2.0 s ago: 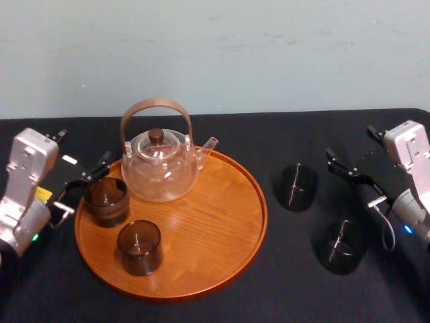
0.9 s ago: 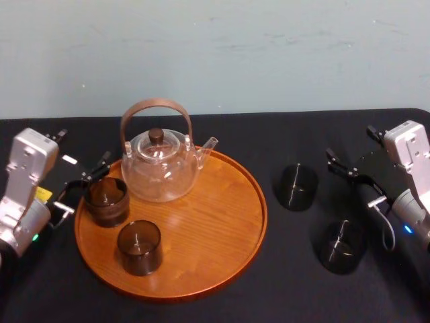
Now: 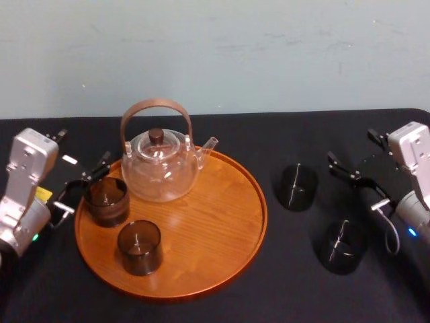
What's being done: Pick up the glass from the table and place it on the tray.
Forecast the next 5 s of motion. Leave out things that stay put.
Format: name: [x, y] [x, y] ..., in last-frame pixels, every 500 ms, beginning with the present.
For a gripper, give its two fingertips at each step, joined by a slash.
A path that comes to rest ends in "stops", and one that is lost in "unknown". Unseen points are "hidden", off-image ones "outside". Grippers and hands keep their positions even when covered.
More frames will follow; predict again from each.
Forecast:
robot's right gripper: [332, 151]/[369, 131] [347, 160]/[385, 140] [357, 181]/[394, 158] [359, 201]/[393, 177] [344, 218]/[375, 190] [338, 237]/[367, 207] [339, 248]/[368, 219] [339, 251]/[369, 223] [337, 251]/[366, 225] [331, 252]/[359, 226] [330, 251]/[358, 225]

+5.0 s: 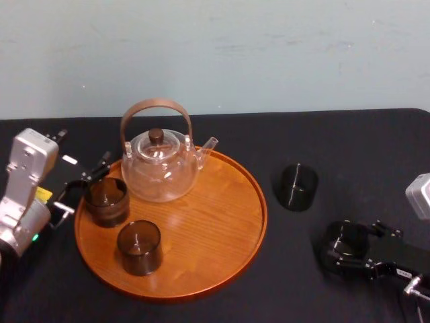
smoky glass cup: [343, 247] [343, 247] [340, 239] [325, 231] [292, 223] [259, 215] [232, 215] [216, 227] [215, 240] [214, 246] [215, 246]
robot's right gripper: [330, 251]/[358, 225] [331, 250]/[357, 226] [331, 247]/[356, 224] [317, 231]/[342, 207] [285, 216]/[308, 189] [250, 219]/[271, 189] [220, 220]/[240, 189] [206, 234]/[224, 202] [204, 247]/[221, 216] [204, 252]/[221, 222] [205, 255]/[222, 224]

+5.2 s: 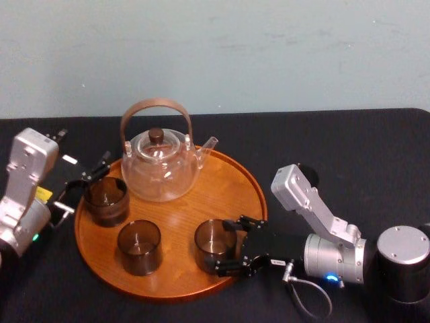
robot's right gripper: [205, 256]/[223, 225] [205, 257]/[224, 224] [211, 252]/[230, 220] [239, 252]/[257, 219] [277, 231]/[299, 202] [303, 202]/[332, 183] [312, 197]/[342, 182] [305, 199]/[336, 183] [295, 194]/[324, 178] [285, 191]/[314, 174] [282, 189]/[311, 172]

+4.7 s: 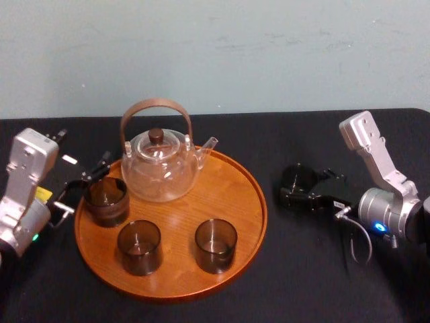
smoky glass cup: [298, 188] [298, 188] [298, 188] [295, 179] [283, 169] [258, 165] [236, 173] [227, 180] [228, 186] [230, 191] [230, 192]
robot's right gripper: [284, 189]/[313, 173] [282, 189]/[311, 172] [283, 188]/[310, 173] [283, 186]/[309, 171] [269, 168]/[294, 150] [239, 166]/[261, 146] [218, 177]/[239, 154] [211, 185]/[231, 163] [213, 191]/[233, 169] [216, 195]/[236, 174] [216, 196]/[237, 173]

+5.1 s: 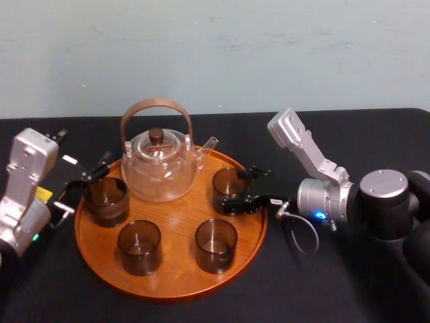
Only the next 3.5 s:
robot's right gripper: [216, 196]/[238, 173] [216, 196]/[238, 173] [230, 195]/[253, 172] [261, 195]/[285, 172] [300, 171]/[329, 152] [313, 150]/[348, 136] [308, 157]/[342, 143] [307, 158]/[342, 144]

